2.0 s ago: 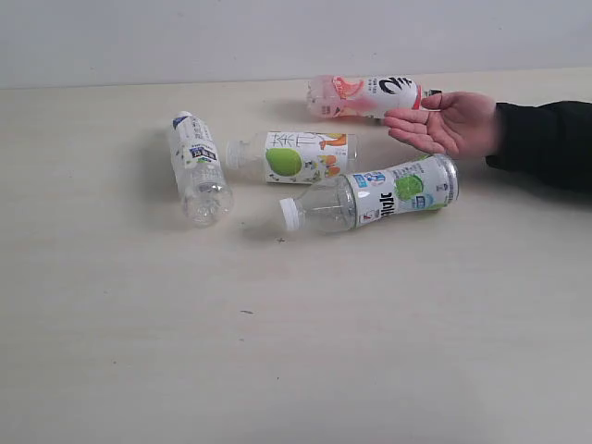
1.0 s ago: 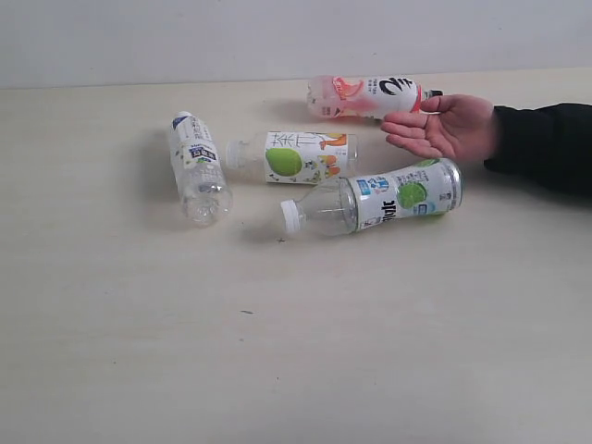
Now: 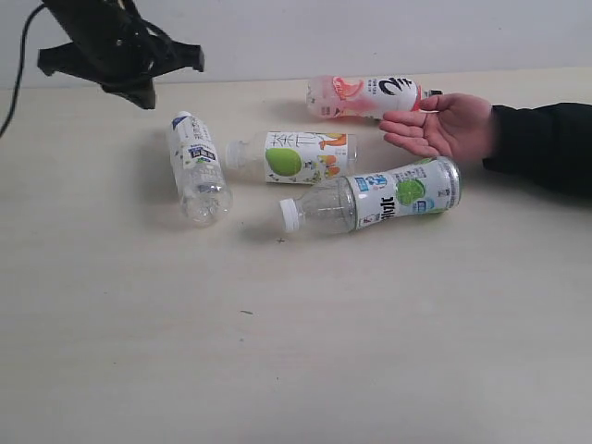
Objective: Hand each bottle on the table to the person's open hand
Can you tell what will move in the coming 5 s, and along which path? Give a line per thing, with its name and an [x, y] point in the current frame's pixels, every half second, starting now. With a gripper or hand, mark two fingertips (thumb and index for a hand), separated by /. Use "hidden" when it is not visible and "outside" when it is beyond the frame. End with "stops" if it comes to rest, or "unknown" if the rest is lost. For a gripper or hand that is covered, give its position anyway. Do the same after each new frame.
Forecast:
clear bottle with white and blue label: [198, 168] [198, 168] [198, 168] [194, 170] [175, 165] [173, 114] [263, 65] [470, 44] [504, 52] [480, 64] [456, 77]
robot's left gripper: [149, 102]/[151, 102] [150, 115]/[223, 99] [152, 140]/[222, 125] [150, 163]/[217, 151] [153, 160]/[197, 155] [140, 95]/[189, 91] [245, 40]/[297, 30] outside [465, 18]/outside [416, 79]/[451, 44] [409, 85]/[442, 52]

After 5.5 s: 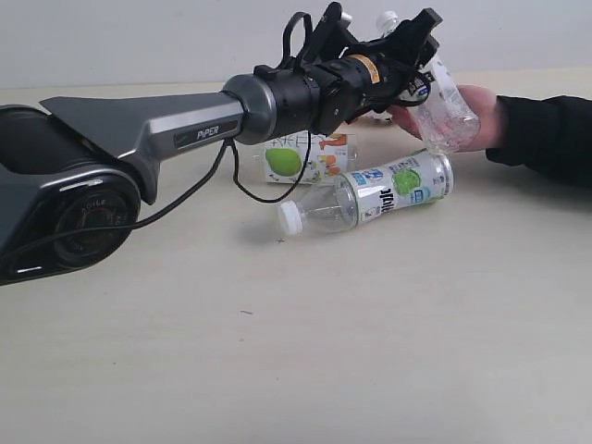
clear bottle with white and blue label: [432, 90] [439, 93] [447, 97] [455, 94] [467, 84] [537, 55] hidden hidden hidden hidden hidden
person's hand: [430, 92]/[388, 108] [434, 90]/[389, 106] [439, 86]/[390, 103] [449, 80]/[396, 95] [469, 69]/[412, 77] [531, 28]/[497, 24] outside outside outside [442, 56]/[416, 66] [432, 69]/[401, 85]
robot's left gripper: [397, 81]/[429, 47] [395, 83]/[431, 46] [391, 87]/[436, 42] [387, 94]/[437, 44] [381, 70]/[448, 32] [398, 48]/[442, 53] [367, 128]/[368, 128] [196, 180]/[197, 180] [80, 159]/[80, 160] [83, 282]/[84, 282] [83, 291]/[83, 291]

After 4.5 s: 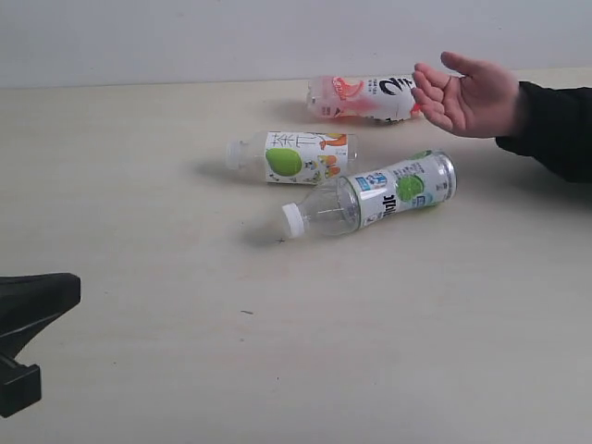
clear bottle with lime label: [372, 195] [370, 192] [372, 194] [371, 194] [370, 194] [371, 195] [375, 196] [399, 144] [433, 59] [484, 65] [467, 97]
person's hand: [442, 56]/[416, 66] [432, 69]/[401, 85] [435, 68]/[397, 85] [437, 65]/[399, 80] [440, 68]/[401, 83] [442, 71]/[403, 86] [441, 73]/[403, 89] [437, 77]/[398, 93] [431, 83]/[391, 99] stops
robot's right gripper: outside outside outside [407, 194]/[399, 162] [411, 211]/[394, 157] [404, 225]/[382, 170] [399, 225]/[384, 188] [420, 222]/[401, 184] [405, 98]/[442, 67] [461, 60]/[517, 49] [437, 114]/[485, 106]

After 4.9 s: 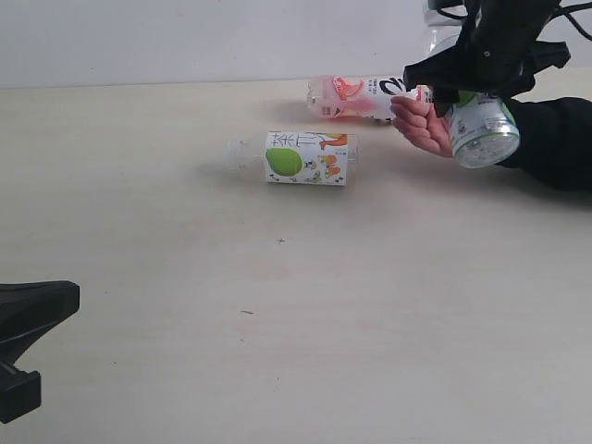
clear bottle with lime label: [471, 95] [454, 105] [450, 104] [444, 86] [444, 86] [438, 72] [444, 60] [443, 65] [447, 78] hidden hidden
person's hand: [432, 80]/[392, 99] [433, 80]/[394, 97] [438, 78]/[397, 95] [446, 63]/[397, 79] [448, 63]/[396, 79] [448, 63]/[384, 90] [454, 47]/[400, 60] [450, 40]/[399, 60] [452, 34]/[404, 70] outside outside
robot's right gripper: [440, 112]/[490, 104] [426, 122]/[473, 115] [425, 122]/[470, 114] [417, 98]/[462, 90] [413, 98]/[465, 89] [410, 94]/[475, 81] [424, 73]/[482, 62] [421, 75]/[488, 62] [397, 63]/[478, 36] outside outside

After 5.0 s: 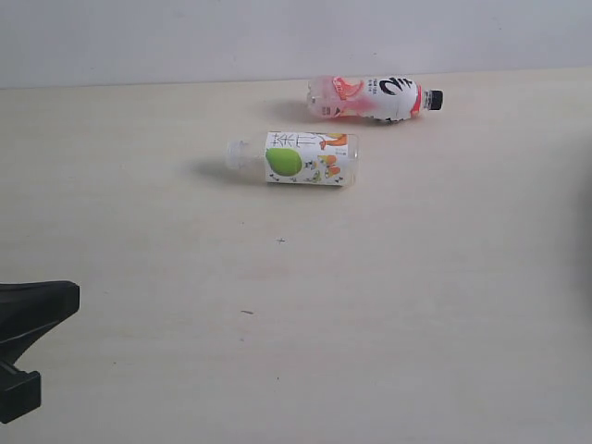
tea bottle with green and orange fruit label: [296, 158] [296, 158] [296, 158] [296, 158] [296, 158] [293, 157] [290, 157] [285, 110] [329, 19] [436, 8] [471, 48]
person's hand: outside outside [458, 89]/[443, 105] [446, 84]/[428, 98] [431, 78]/[410, 90] [429, 82]/[400, 96] [427, 86]/[390, 103] [425, 90]/[382, 110] [426, 91]/[382, 114] [429, 86]/[386, 105] [427, 89]/[387, 104]
robot's right gripper: outside [405, 33]/outside [353, 70]/[399, 8] [316, 132]/[346, 80] [309, 168]/[325, 113] [300, 183]/[318, 130] [303, 183]/[314, 150] [291, 132]/[308, 101] [310, 21]/outside outside [452, 62]/[510, 50]

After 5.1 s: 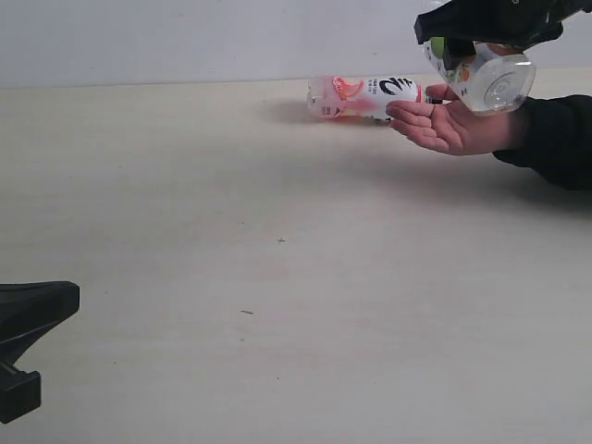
tea bottle with green and orange fruit label: [474, 57] [446, 105] [465, 115] [484, 125] hidden hidden hidden hidden hidden hidden hidden
person's hand: [426, 90]/[388, 105] [442, 88]/[388, 109] [464, 94]/[420, 118] [486, 101]/[452, 127] outside outside outside outside [427, 142]/[383, 161] [428, 144]/[382, 162] [428, 147]/[381, 164]
robot's right gripper: [448, 63]/[505, 52] [423, 104]/[472, 94] [418, 112]/[482, 98] [431, 43]/[520, 20] outside outside outside outside outside [416, 44]/outside [389, 83]/[401, 29]

